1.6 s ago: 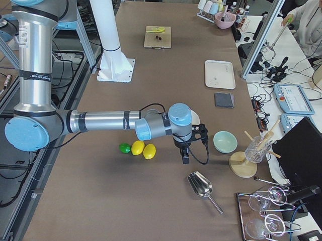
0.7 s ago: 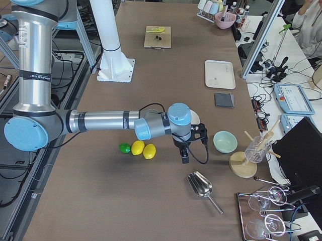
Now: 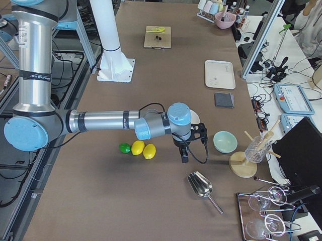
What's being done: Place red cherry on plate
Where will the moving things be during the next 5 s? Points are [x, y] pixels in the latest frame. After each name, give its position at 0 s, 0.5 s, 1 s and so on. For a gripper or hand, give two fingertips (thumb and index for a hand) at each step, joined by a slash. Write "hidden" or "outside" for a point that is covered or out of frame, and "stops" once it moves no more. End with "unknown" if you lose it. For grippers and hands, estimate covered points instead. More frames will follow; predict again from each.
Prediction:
white round plate: [184, 121] [184, 121] [184, 121] [184, 121] [184, 121] [184, 121] [184, 121] [184, 121] [184, 121] [184, 121] [181, 114]
hand on the left: [313, 3]/[314, 0] [314, 3]/[315, 0] [314, 3]/[316, 0] [309, 21]/[310, 22] outside outside outside outside outside outside outside
robot's left gripper: outside outside outside outside/[177, 0] outside/[178, 0] outside/[177, 2] stops
robot's right gripper: [182, 143]/[185, 159] [181, 143]/[184, 160] [181, 144]/[184, 160] [181, 144]/[184, 160] [180, 145]/[183, 162] [179, 143]/[184, 159] [182, 131]/[187, 145] [185, 128]/[189, 141] [183, 128]/[187, 139] [183, 130]/[185, 138] [184, 132]/[184, 133]

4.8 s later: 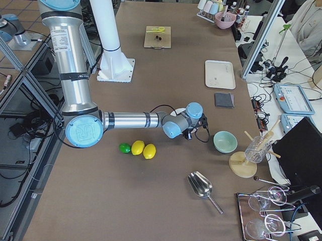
white round plate: [184, 121] [178, 103] [173, 85] [168, 72] [167, 71] [165, 71] stops
dark red cherry: [157, 37] [157, 37] [157, 37] [157, 37] [157, 37] [157, 37] [157, 38] [160, 40] [162, 43] [164, 48] [165, 63]
dark red cherry: [160, 39] [160, 39] [160, 39] [160, 39] [160, 39] [160, 39] [161, 39] [163, 41] [166, 44] [168, 48] [169, 63]
robot's left gripper: [179, 0]/[177, 3] [180, 2]/[178, 5] [179, 13]/[177, 16] [170, 22]/[170, 25] [163, 31]/[163, 34] [160, 35]/[159, 38] [158, 37]/[157, 39] [158, 38]/[158, 38] [161, 39]/[161, 40] [166, 50]/[166, 50] [168, 66]/[168, 67]
robot's right gripper: [183, 132]/[184, 136] [186, 119]/[186, 120] [178, 89]/[178, 89] [166, 80]/[166, 80] [163, 79]/[162, 79] [164, 73]/[163, 80] [164, 69]/[163, 80] [167, 69]/[165, 79] [172, 69]/[170, 80] [180, 80]/[179, 92] [178, 101]/[179, 114]

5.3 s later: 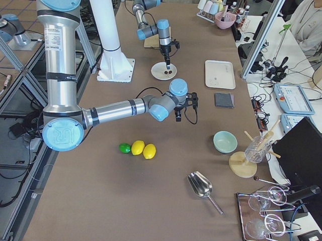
hand on the left: outside outside outside outside outside outside outside outside [304, 14]/[304, 19] [309, 8]/[311, 8] [313, 3]/[315, 1]
robot's left gripper: [167, 68]/[168, 69] [172, 55]/[173, 59] [184, 31]/[182, 35] [191, 10]/[187, 14] [187, 4]/[184, 7] [188, 1]/[184, 4] outside/[184, 1] outside stops
robot's right gripper: [177, 105]/[178, 119] [179, 105]/[181, 119] [182, 112]/[184, 126] [182, 126]/[186, 141] [181, 138]/[184, 154] [182, 141]/[184, 157] [180, 140]/[183, 156] stops

